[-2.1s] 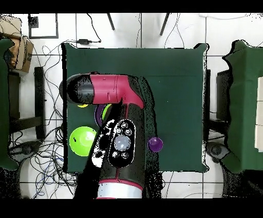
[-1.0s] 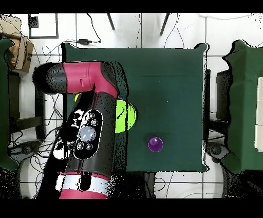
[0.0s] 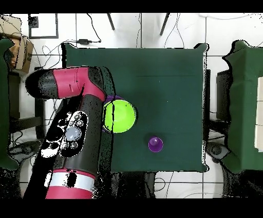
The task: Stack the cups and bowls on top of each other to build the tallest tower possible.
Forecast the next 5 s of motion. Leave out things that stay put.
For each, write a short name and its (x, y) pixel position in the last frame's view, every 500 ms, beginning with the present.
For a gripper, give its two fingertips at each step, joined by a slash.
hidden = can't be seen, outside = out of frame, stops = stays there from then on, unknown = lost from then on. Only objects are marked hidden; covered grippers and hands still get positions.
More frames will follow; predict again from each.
gripper: (88, 74)/(96, 78) (92, 79)/(100, 83) (95, 84)/(103, 88) (94, 83)/(101, 87) (93, 79)/(101, 83) (93, 76)/(101, 81) (93, 74)/(101, 79) (96, 75)/(103, 79) (98, 79)/(106, 83) stops

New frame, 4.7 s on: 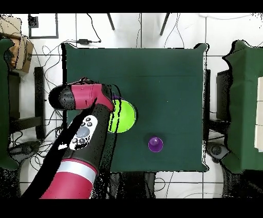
gripper: (99, 80)/(106, 84) (97, 80)/(104, 84) (94, 79)/(101, 83) (90, 83)/(97, 87) (93, 89)/(100, 94) (95, 93)/(102, 97) (90, 94)/(97, 98) (87, 94)/(94, 98) stops

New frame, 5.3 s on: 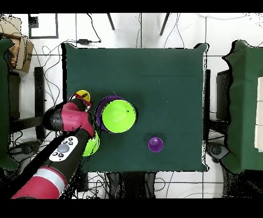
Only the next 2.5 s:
yellow cup: (83, 97) (82, 94) (81, 96) (73, 96) (67, 92) (74, 84)
gripper: (89, 94)/(94, 97) (89, 95)/(89, 95) (89, 97)/(89, 97) (82, 99)/(82, 99) (76, 97)/(76, 97) (84, 89)/(84, 89)

